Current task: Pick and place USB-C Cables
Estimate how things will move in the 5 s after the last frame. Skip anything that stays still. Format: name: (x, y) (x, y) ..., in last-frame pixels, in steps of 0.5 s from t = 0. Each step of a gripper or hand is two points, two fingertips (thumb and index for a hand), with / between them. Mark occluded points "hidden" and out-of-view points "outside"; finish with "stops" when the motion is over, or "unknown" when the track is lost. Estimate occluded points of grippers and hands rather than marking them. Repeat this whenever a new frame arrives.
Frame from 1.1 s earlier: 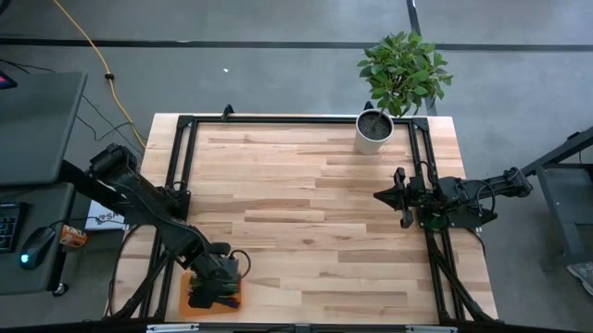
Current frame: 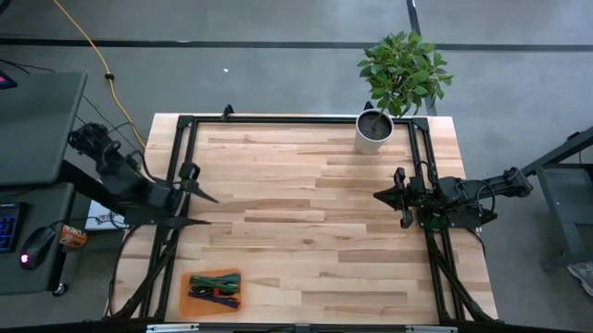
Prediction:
robot's left gripper: (218, 204)/(212, 223) (233, 164)/(231, 182) (234, 162)/(232, 176) (230, 174)/(230, 174) (230, 181)/(230, 181) (233, 183)/(233, 183) (233, 189)/(233, 189) (232, 197)/(232, 197) (234, 199)/(234, 199) (234, 199)/(234, 199) (231, 208)/(231, 208)

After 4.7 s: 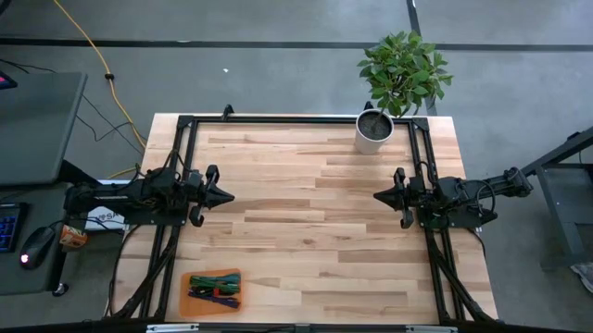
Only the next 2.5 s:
human hand: outside outside outside (0, 304)/(2, 283) (5, 284)/(13, 265) (12, 259)/(27, 243)

